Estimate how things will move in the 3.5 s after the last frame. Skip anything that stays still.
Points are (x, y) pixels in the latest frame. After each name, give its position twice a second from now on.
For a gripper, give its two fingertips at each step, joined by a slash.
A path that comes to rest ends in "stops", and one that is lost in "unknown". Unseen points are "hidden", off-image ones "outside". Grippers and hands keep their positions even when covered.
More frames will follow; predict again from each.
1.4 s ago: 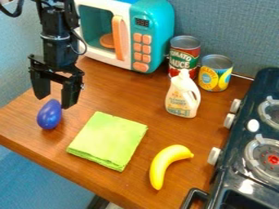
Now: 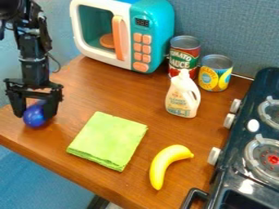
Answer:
purple toy eggplant: (37, 114) (41, 110) (60, 104) (83, 93) (89, 88) (90, 89) stops
black robot gripper: (20, 116)/(48, 118) (28, 112)/(52, 116) (49, 104)/(70, 111) (73, 93)/(92, 100) (79, 88)/(98, 94) (71, 90)/(91, 97) (57, 91)/(78, 100) (43, 93)/(66, 104)

